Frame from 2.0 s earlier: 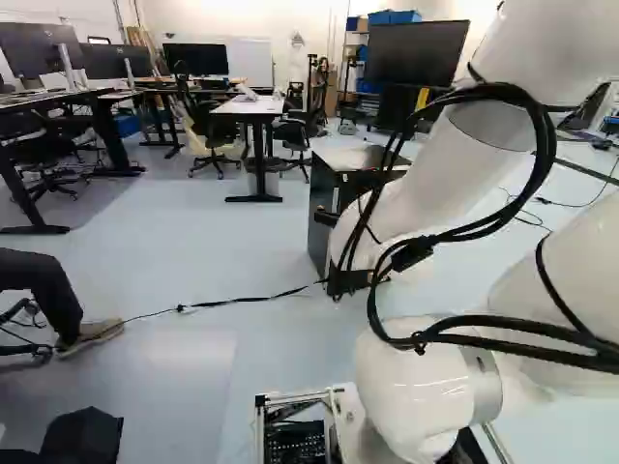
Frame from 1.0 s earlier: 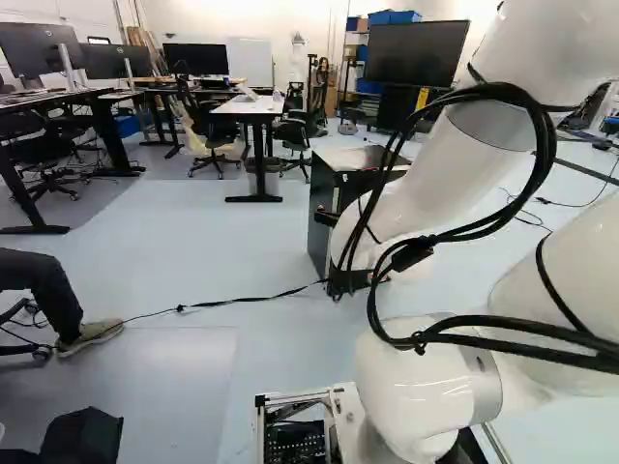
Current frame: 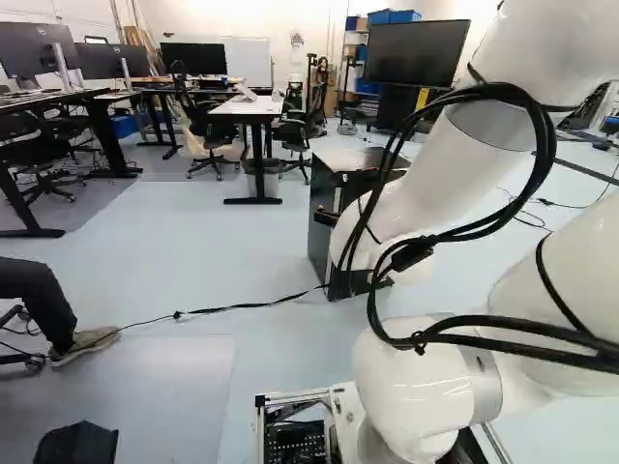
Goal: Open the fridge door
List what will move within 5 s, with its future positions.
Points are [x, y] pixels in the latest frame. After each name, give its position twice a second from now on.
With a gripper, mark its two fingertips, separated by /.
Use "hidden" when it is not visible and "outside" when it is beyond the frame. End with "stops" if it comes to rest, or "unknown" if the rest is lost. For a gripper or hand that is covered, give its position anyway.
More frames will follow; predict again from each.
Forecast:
robot gripper: [320, 210]/[385, 217] [320, 210]/[385, 217] [320, 210]/[385, 217] [321, 206]/[384, 215] [324, 189]/[379, 206] [327, 171]/[374, 197] [333, 172]/[372, 199] [339, 182]/[368, 209] [337, 186]/[365, 215] [336, 188]/[361, 218] [334, 190]/[357, 220]

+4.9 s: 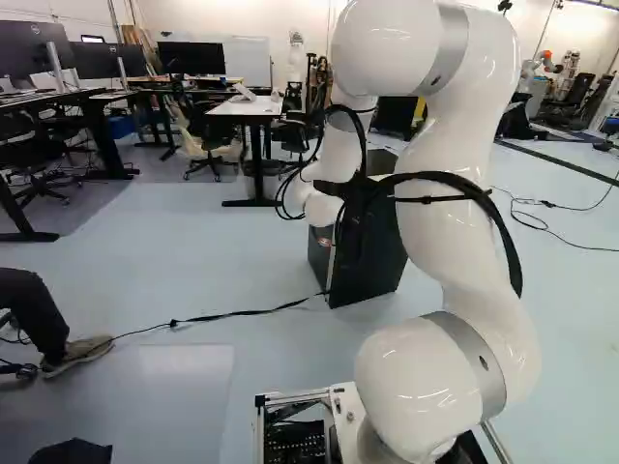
robot gripper: [335, 190]/[358, 220] [334, 190]/[356, 220] [334, 190]/[355, 220] [334, 191]/[355, 220] [334, 192]/[355, 220] [335, 192]/[355, 220] [335, 193]/[355, 220] [336, 193]/[354, 219] [339, 197]/[352, 214] [343, 202]/[349, 209] [344, 203]/[349, 208]

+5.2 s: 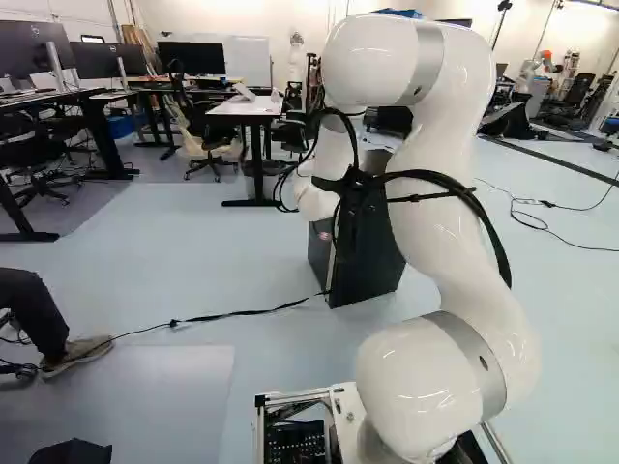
black mini fridge door: [375, 242] [376, 242] [385, 249] [395, 257] [407, 261] stops
black cord with strap: [185, 321] [185, 321] [190, 321] [196, 322] [202, 329] stops
robot gripper: [344, 203]/[349, 208] [348, 204]/[353, 209] [367, 213]/[379, 231] [390, 224]/[410, 258] [411, 241]/[425, 286] [421, 243]/[433, 290] [427, 241]/[439, 288] [425, 239]/[442, 286] [419, 238]/[438, 285] [409, 233]/[427, 277] [407, 225]/[423, 266]

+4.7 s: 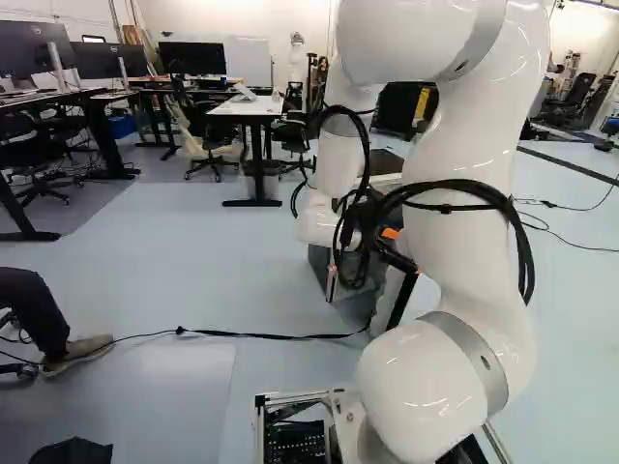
black mini fridge door: [408, 262] [408, 262] [414, 263] [426, 264] [436, 264] [445, 263] [453, 262] stops
black cord with strap: [205, 332] [205, 332] [206, 332] [212, 338] [220, 342] [229, 345] [240, 345] [251, 345] stops
robot gripper: [404, 229]/[422, 272] [408, 222]/[424, 263] [420, 218]/[433, 256] [440, 211]/[453, 246] [457, 207]/[469, 241] [474, 205]/[485, 237] [488, 204]/[499, 235] [499, 205]/[510, 236] [494, 204]/[505, 235] [481, 204]/[492, 236] [467, 205]/[479, 239]

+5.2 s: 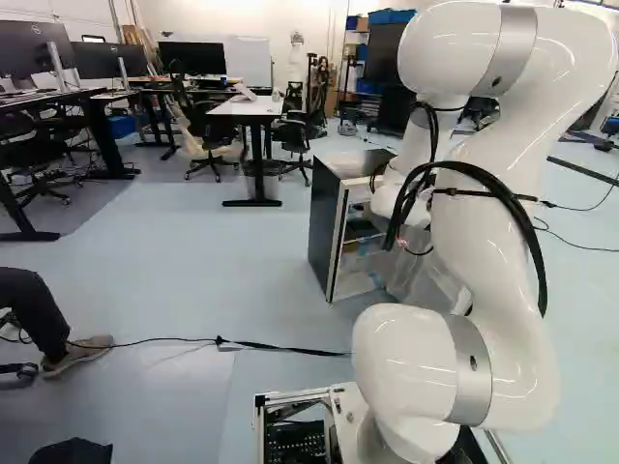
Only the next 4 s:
robot gripper: [461, 205]/[474, 240] [449, 206]/[462, 243] [447, 205]/[461, 242] [443, 202]/[459, 238] [434, 195]/[453, 231] [417, 186]/[443, 221] [398, 180]/[433, 214] [371, 174]/[416, 207] [345, 191]/[401, 207]

